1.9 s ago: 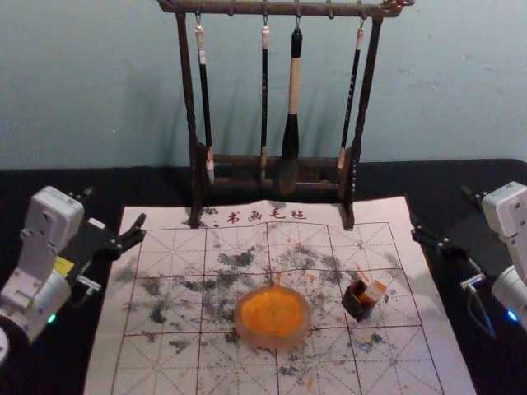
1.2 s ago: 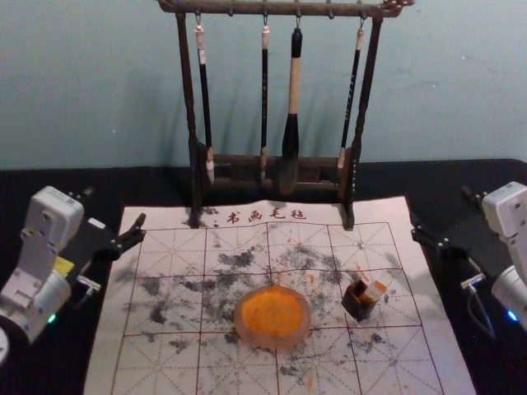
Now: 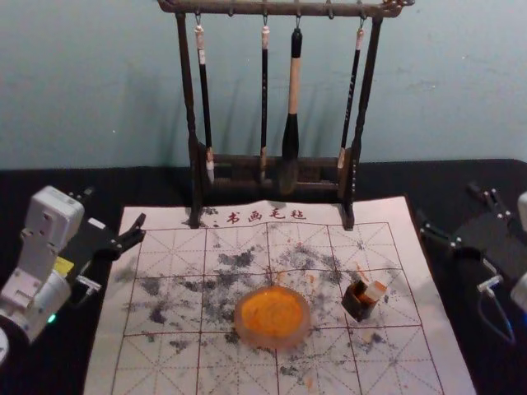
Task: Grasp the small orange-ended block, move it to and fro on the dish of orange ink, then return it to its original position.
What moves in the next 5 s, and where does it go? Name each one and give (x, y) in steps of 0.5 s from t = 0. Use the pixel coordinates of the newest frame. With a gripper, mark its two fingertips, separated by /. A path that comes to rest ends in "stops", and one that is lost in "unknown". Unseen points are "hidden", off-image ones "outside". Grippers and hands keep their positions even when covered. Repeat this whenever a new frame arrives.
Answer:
robot's right gripper: (420, 214)/(468, 187) (395, 258)/(436, 222) (374, 301)/(407, 262) (365, 302)/(397, 266) (363, 301)/(394, 266) (360, 306)/(390, 270) (360, 306)/(390, 270) (363, 301)/(386, 273) (371, 293)/(381, 282) (376, 290)/(379, 286) (375, 290)/(379, 285)

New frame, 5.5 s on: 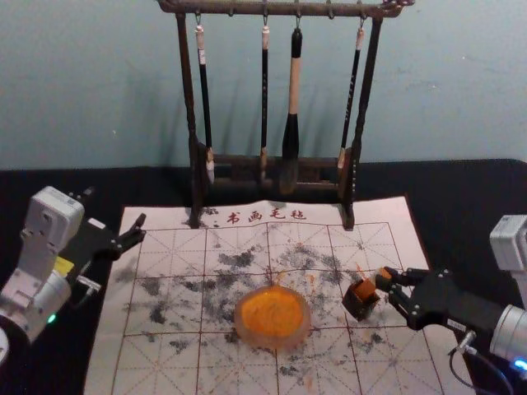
small orange-ended block: (371, 283) (370, 258) (350, 257) (319, 273) (291, 292) (278, 304) (271, 304) (273, 299) (275, 305) (277, 312) (276, 306)
robot's right gripper: (381, 275)/(384, 271) (385, 248)/(389, 244) (351, 239)/(354, 233) (311, 258)/(314, 252) (291, 286)/(294, 279) (278, 299)/(280, 293) (270, 299)/(272, 292) (273, 289)/(275, 283) (288, 294)/(290, 287) (281, 305)/(283, 299) (273, 303)/(275, 297)

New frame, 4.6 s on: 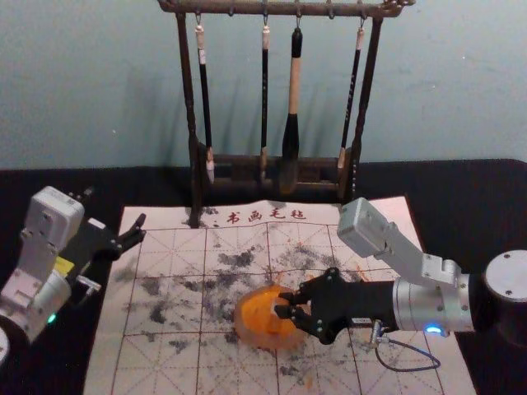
small orange-ended block: (278, 314) (276, 304) (275, 298) (275, 305) (275, 312) (280, 300) (285, 289) (281, 294) (277, 298) (275, 302) (286, 301)
robot's right gripper: (278, 306)/(279, 299) (273, 300)/(275, 294) (279, 286)/(281, 280) (285, 294)/(287, 287) (276, 305)/(278, 298) (273, 286)/(275, 280) (287, 279)/(289, 273) (286, 298)/(288, 292) (278, 305)/(279, 299) (277, 291)/(279, 285) (289, 286)/(291, 281)

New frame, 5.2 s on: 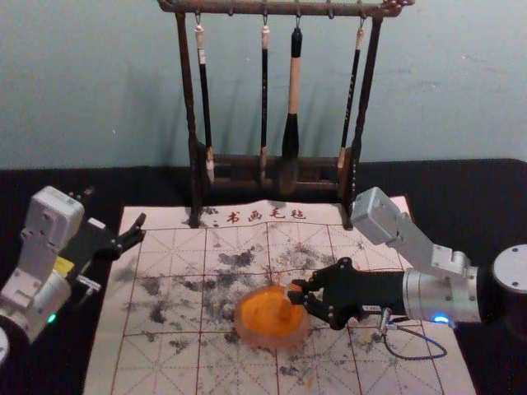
small orange-ended block: (290, 300) (291, 295) (328, 285) (365, 276) (379, 278) (378, 286) (375, 286) (370, 291) stops
robot's right gripper: (291, 292)/(293, 286) (293, 287)/(295, 281) (324, 260)/(327, 254) (377, 253)/(380, 247) (387, 273)/(391, 267) (387, 275)/(390, 270) (379, 276)/(382, 271) (372, 283)/(375, 278) (370, 283)/(373, 278) (369, 284)/(374, 276) (361, 293)/(377, 267)

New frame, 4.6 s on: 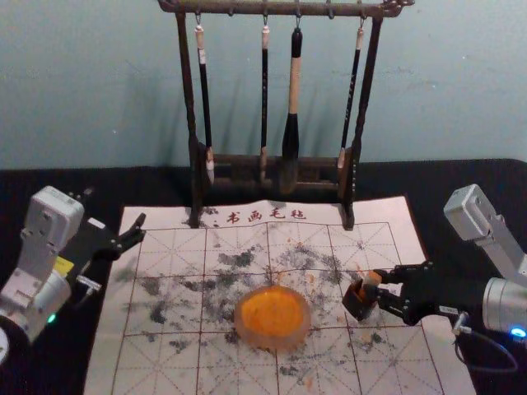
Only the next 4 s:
robot's right gripper: (367, 285)/(374, 274) (360, 294)/(379, 266) (357, 291)/(383, 252) (394, 220)/(437, 195) (402, 246)/(447, 224) stops

